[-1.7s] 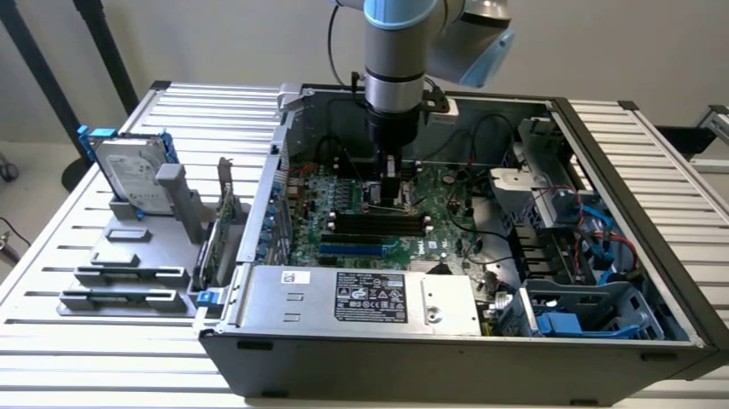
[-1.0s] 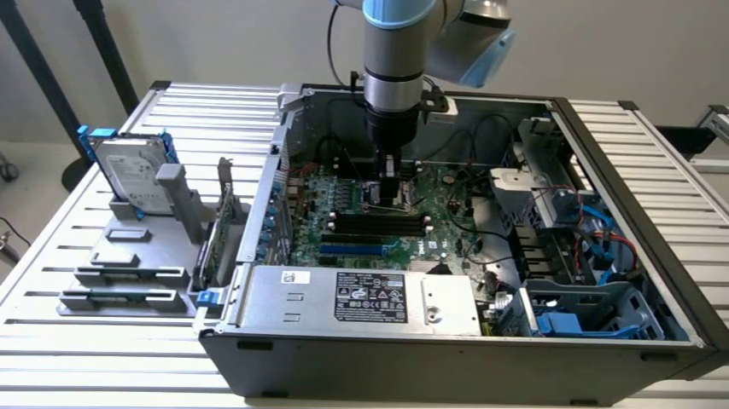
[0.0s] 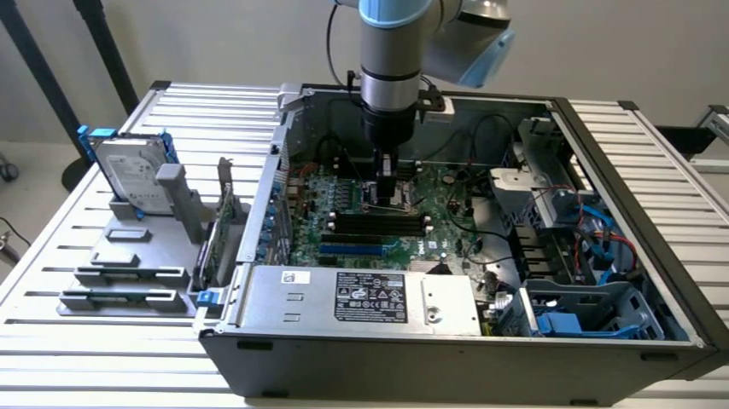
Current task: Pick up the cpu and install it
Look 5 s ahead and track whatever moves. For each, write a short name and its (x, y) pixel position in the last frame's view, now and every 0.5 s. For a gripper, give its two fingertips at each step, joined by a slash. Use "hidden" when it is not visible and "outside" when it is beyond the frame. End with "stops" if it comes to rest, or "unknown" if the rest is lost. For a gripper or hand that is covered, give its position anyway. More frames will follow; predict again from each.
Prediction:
gripper: (383, 203)/(383, 183) (383, 203)/(383, 182) (383, 203)/(383, 183) (384, 203)/(383, 183) (386, 203)/(385, 183) (386, 203)/(385, 182) (385, 198)/(384, 178) (375, 196)/(375, 176) (366, 192)/(366, 176) (362, 188)/(362, 182) (360, 185)/(360, 185)

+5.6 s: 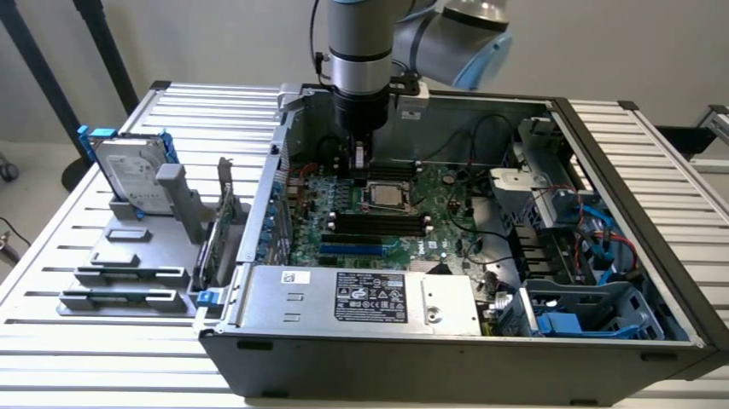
gripper: (361, 185)/(361, 185) (361, 185)/(361, 185) (361, 185)/(361, 185) (369, 182)/(369, 182) (380, 176)/(380, 176) (391, 173)/(391, 173) (404, 172)/(404, 172) (418, 170)/(418, 170) (433, 169)/(433, 169) (446, 168)/(446, 168) (451, 169)/(451, 169)

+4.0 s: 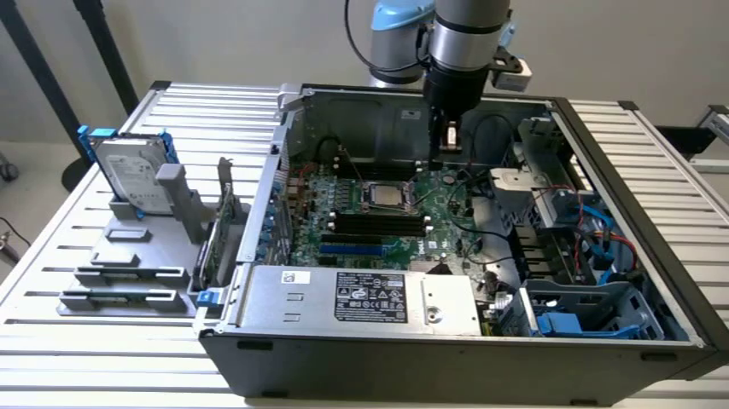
gripper: (433, 169)/(433, 169) (446, 168)/(446, 168) (451, 169)/(451, 169) (451, 174)/(450, 174) (449, 178)/(449, 178) (446, 179)/(446, 178) (444, 179)/(444, 179) (443, 179)/(443, 179) (442, 179)/(442, 179) (440, 178)/(440, 177) (437, 174)/(437, 174)

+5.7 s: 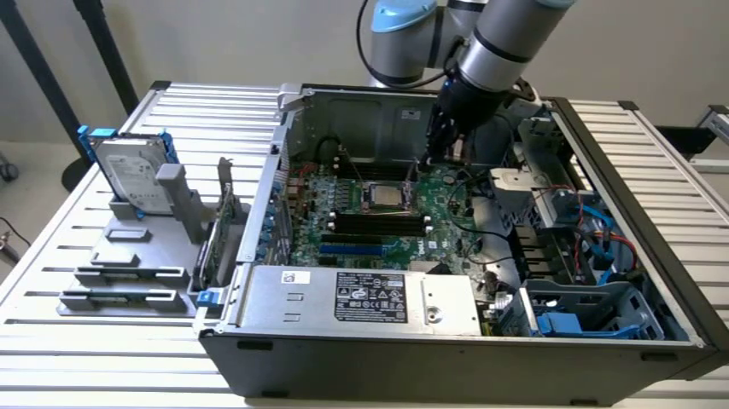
metal CPU socket retention bracket: (409, 183) (397, 188) (389, 192) stops
gripper: (425, 170)/(425, 170) (416, 169)/(416, 168) (408, 168)/(408, 168) (398, 167)/(398, 167) (386, 167)/(386, 167) (377, 169)/(377, 169) (374, 176)/(374, 175) (368, 180)/(368, 180) (368, 184)/(368, 184) stops

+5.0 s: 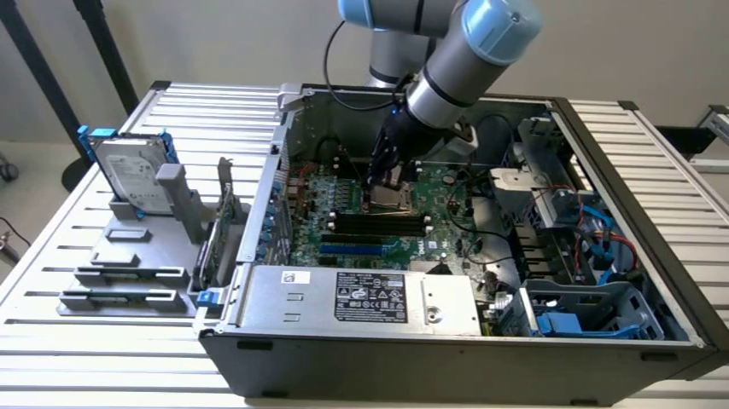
gripper: (366, 187)/(366, 187) (366, 189)/(366, 189) (365, 191)/(365, 191) (365, 192)/(365, 192) (364, 192)/(364, 192) (364, 187)/(364, 187) (358, 185)/(358, 185) (352, 183)/(352, 183) stops

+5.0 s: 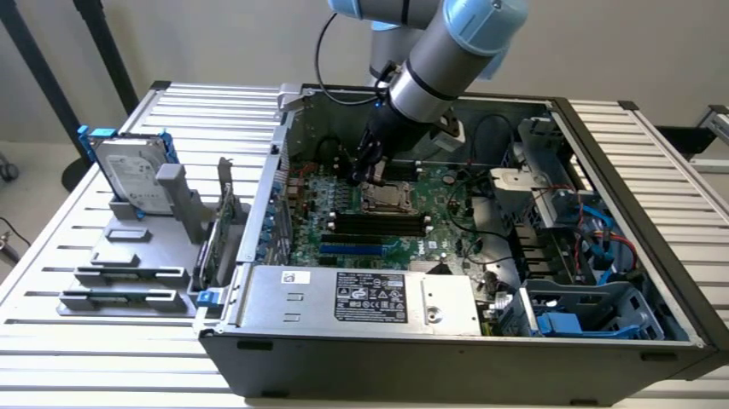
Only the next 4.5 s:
gripper: (352, 183)/(352, 182) (348, 182)/(348, 182) (343, 181)/(343, 181) (341, 180)/(341, 180) (340, 178)/(340, 178) (340, 176)/(340, 176) (338, 171)/(339, 171) (335, 164)/(335, 164) (330, 160)/(330, 159) (326, 158)/(326, 158)

